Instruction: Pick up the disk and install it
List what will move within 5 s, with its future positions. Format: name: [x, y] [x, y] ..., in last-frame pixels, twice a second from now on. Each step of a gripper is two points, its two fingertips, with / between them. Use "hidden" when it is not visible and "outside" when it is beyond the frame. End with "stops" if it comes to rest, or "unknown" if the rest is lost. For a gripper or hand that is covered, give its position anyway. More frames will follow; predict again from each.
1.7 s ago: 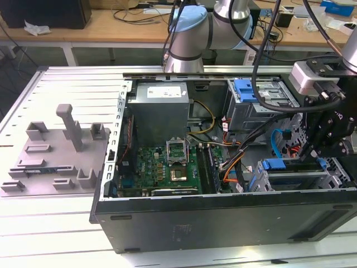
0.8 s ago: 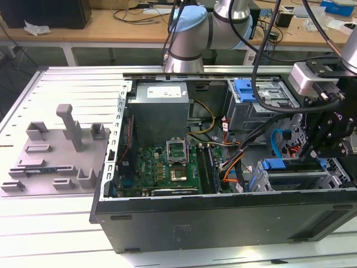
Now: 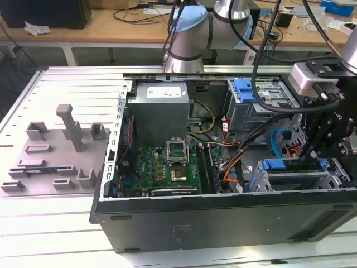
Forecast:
gripper: [305, 158]/[307, 161] [304, 154]/[309, 163] [308, 148]/[314, 157] [313, 141]/[319, 150] [317, 136]/[323, 146] [317, 136]/[323, 145] [317, 136]/[323, 145] [318, 135]/[324, 144] [318, 135]/[324, 144] [316, 133]/[323, 141] [313, 129]/[320, 137]

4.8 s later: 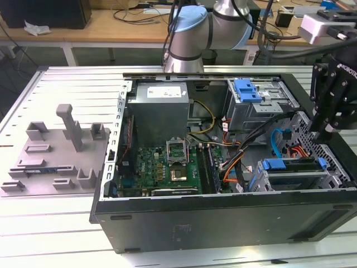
gripper: [315, 130]/[321, 139] [311, 127]/[317, 134] [309, 125]/[315, 132] [306, 123]/[313, 130] [305, 122]/[311, 128] [300, 122]/[306, 127] [296, 122]/[302, 127] [294, 122]/[300, 127] [292, 121]/[298, 126] stops

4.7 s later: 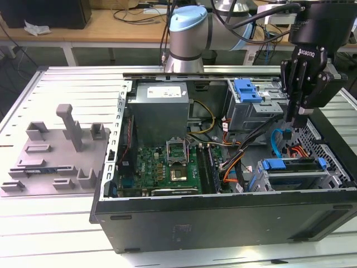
gripper: [291, 121]/[298, 126] [291, 122]/[297, 127] [290, 123]/[296, 128] [289, 124]/[295, 129] [287, 125]/[293, 130] [287, 126]/[292, 131] [286, 127]/[292, 132] [286, 128]/[292, 134] [287, 133]/[290, 137] stops

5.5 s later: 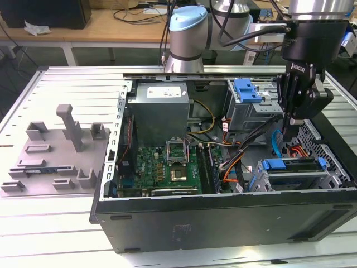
gripper: [288, 134]/[289, 136] [289, 136]/[291, 137] [291, 137]/[293, 139] [292, 137]/[293, 139] [294, 138]/[295, 140] [296, 139]/[297, 141] [297, 140]/[298, 142] [297, 141]/[299, 144] [298, 143]/[300, 145] [300, 144]/[301, 147] [300, 145]/[302, 147]

